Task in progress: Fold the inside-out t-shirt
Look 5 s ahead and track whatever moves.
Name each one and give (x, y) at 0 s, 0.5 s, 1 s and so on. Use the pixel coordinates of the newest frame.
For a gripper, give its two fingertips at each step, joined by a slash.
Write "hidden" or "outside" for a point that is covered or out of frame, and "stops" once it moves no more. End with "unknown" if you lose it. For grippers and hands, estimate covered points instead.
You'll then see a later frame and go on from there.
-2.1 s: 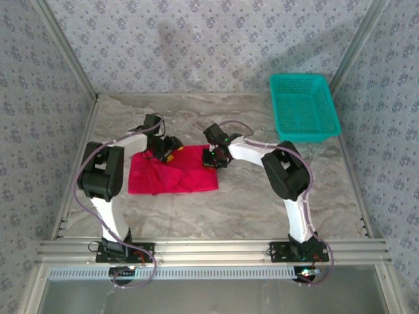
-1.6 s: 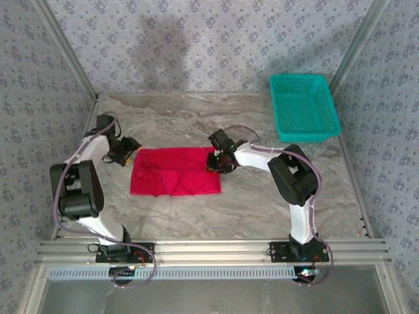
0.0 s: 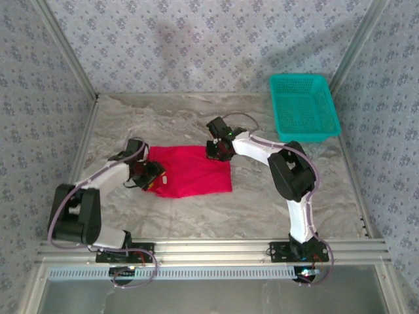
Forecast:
red t-shirt: (189, 171) (193, 181) (194, 182) (194, 183) (194, 175) (196, 173) (196, 172) (196, 172) (197, 172) (194, 159) (191, 117)
robot's left gripper: (153, 183)/(162, 173) (169, 147)/(178, 140) (154, 163)/(164, 156) (161, 165)/(163, 163) (162, 147)/(164, 146) (152, 146)/(169, 137) (142, 140)/(155, 131) (167, 152)/(176, 146) (181, 145)/(182, 145) (177, 131)/(177, 130) (168, 80)/(169, 80)
robot's right gripper: (210, 156)/(214, 157) (206, 195)/(212, 194) (203, 149)/(215, 147) (205, 151)/(205, 151) (209, 138)/(209, 138) (213, 144)/(228, 144) (208, 142)/(216, 142) (209, 142)/(210, 142) (209, 142)/(210, 142) (211, 132)/(211, 132) (211, 80)/(212, 80)

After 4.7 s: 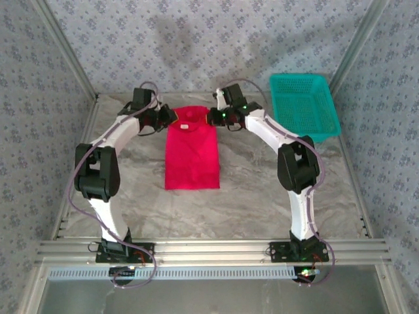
red t-shirt: (192, 150) (191, 96) (192, 159) (191, 156) (184, 158) (186, 156) (188, 155) (184, 158) (176, 142) (168, 125) (162, 121)
robot's left gripper: (176, 119)/(176, 119) (171, 93)/(171, 93) (173, 143)/(174, 143) (169, 149)/(170, 149) (161, 163)/(162, 162) (168, 152)/(168, 152) (167, 152)/(167, 152) (149, 137)/(156, 133) (170, 159)/(174, 155) (156, 126)/(161, 121) (132, 122)/(150, 111)
robot's right gripper: (208, 120)/(209, 120) (213, 96)/(213, 96) (215, 148)/(216, 148) (208, 139)/(209, 139) (195, 140)/(195, 140) (203, 156)/(204, 156) (205, 144)/(206, 144) (206, 141)/(214, 142) (198, 157)/(202, 159) (184, 124)/(188, 126) (204, 108)/(218, 112)

